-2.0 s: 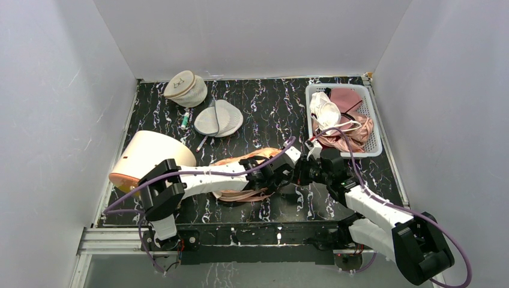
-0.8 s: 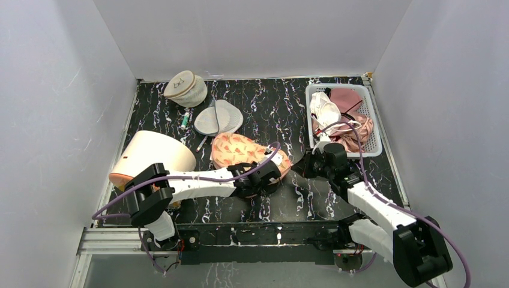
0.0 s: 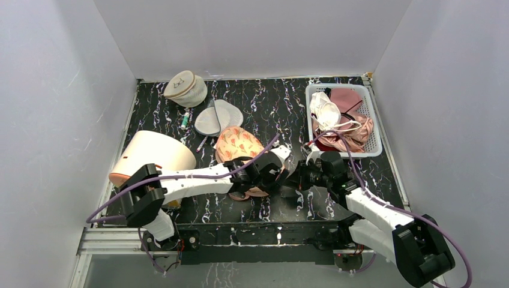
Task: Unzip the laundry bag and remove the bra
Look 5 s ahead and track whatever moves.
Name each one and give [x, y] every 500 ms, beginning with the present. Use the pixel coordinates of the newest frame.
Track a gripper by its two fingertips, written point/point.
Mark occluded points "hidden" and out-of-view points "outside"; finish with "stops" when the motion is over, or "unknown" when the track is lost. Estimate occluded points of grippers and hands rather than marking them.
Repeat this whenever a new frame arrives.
robot's left gripper: [265, 177]/[277, 186] [270, 182]/[271, 182] [259, 179]/[259, 179] [255, 182]/[262, 186] [267, 182]/[271, 186] [263, 183]/[263, 183] [262, 182]/[262, 182] [263, 181]/[270, 186] [245, 154]/[266, 164] [181, 115]/[211, 118] [145, 125]/[176, 120]
robot's right gripper: [283, 182]/[283, 182] [282, 182]/[282, 182] [285, 169]/[285, 169] [282, 173]/[282, 173] [279, 180]/[279, 180] [279, 181]/[279, 181] [277, 175]/[277, 175] [285, 173]/[294, 172] [279, 163]/[295, 161] [239, 181]/[255, 170] [227, 189]/[234, 180]

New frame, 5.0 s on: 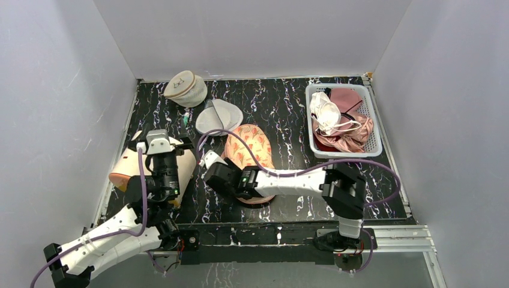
peach patterned laundry bag: [251, 164] [251, 164] [251, 164] [251, 164] [252, 164] [260, 162] [265, 161] [271, 163] stops
robot's left gripper: [148, 123]/[180, 119] [140, 126]/[170, 119] [142, 126]/[173, 120] [143, 126]/[174, 120] [148, 126]/[178, 121] [154, 125]/[184, 122] [158, 125]/[187, 123] stops
robot's right gripper: [225, 188]/[233, 178] [229, 189]/[236, 181] [230, 185]/[232, 183] [231, 182]/[231, 182] [268, 163]/[270, 163] [301, 157]/[301, 157] [311, 160]/[314, 162] [296, 153]/[311, 157] [231, 183]/[247, 173] [228, 180]/[247, 168] [242, 160]/[264, 156]

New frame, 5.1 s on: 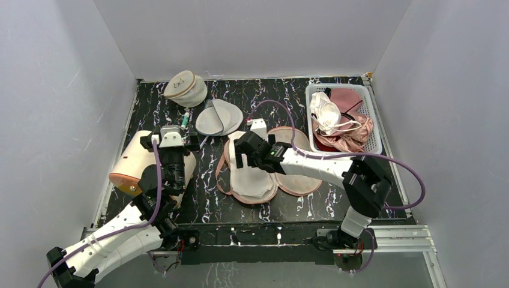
white bra: [251, 165] [251, 165] [251, 165] [252, 163] [253, 163] [254, 165] [254, 165] [255, 165] [253, 164] [250, 162] [271, 137]
robot's right gripper: [241, 160]/[263, 157] [229, 163]/[244, 161] [232, 161]/[246, 159] [236, 166]/[247, 163] [240, 164]/[243, 164] [240, 157]/[240, 157] [241, 164]/[252, 161] [242, 167]/[253, 164] [246, 162]/[246, 162] [250, 157]/[250, 157] [266, 135]/[266, 135]

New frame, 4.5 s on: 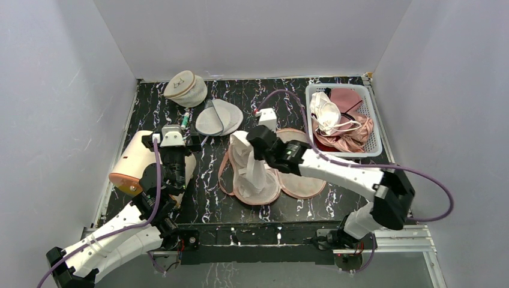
white bra: [249, 163] [270, 138] [301, 114] [341, 109] [342, 118] stops
robot's left gripper: [161, 125]/[190, 124] [163, 125]/[193, 124] [164, 125]/[194, 125] [165, 125]/[194, 124] [166, 125]/[195, 124] [167, 125]/[196, 125] [169, 125]/[197, 125] [170, 124]/[199, 124] stops
robot's right gripper: [258, 147]/[258, 147] [276, 127]/[276, 127] [330, 80]/[330, 80] [380, 80]/[380, 80] [358, 102]/[358, 102] [351, 109]/[352, 109] [342, 112]/[350, 113] [339, 102]/[359, 108] [321, 135]/[338, 141] [319, 166]/[333, 180] [321, 174]/[332, 184]

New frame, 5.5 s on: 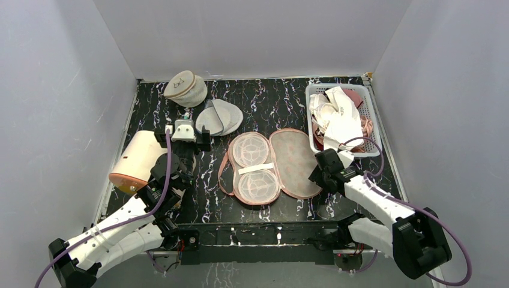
peach patterned laundry bag: [275, 166] [275, 166] [269, 165] [259, 164] [263, 161] [279, 158] [275, 161] [274, 164] stops
robot's right gripper: [315, 179]/[324, 185] [320, 178]/[329, 184] [323, 180]/[323, 180] [305, 172]/[305, 172] [307, 148]/[307, 148] [306, 146]/[306, 146] [281, 163]/[281, 163] [267, 181]/[267, 181] [262, 192]/[262, 192] [253, 192]/[262, 188] [282, 142]/[300, 143]

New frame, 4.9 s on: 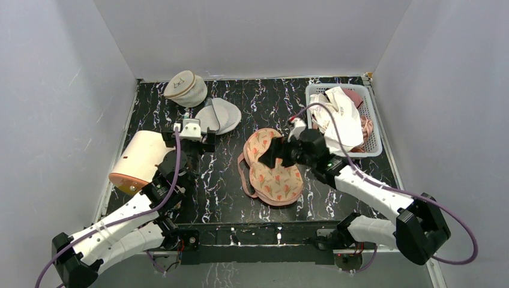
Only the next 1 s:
robot's left gripper: [179, 125]/[207, 126] [180, 115]/[207, 117] [142, 71]/[172, 66]
robot's right gripper: [260, 159]/[276, 155] [313, 108]/[334, 110] [352, 87]/[383, 90]

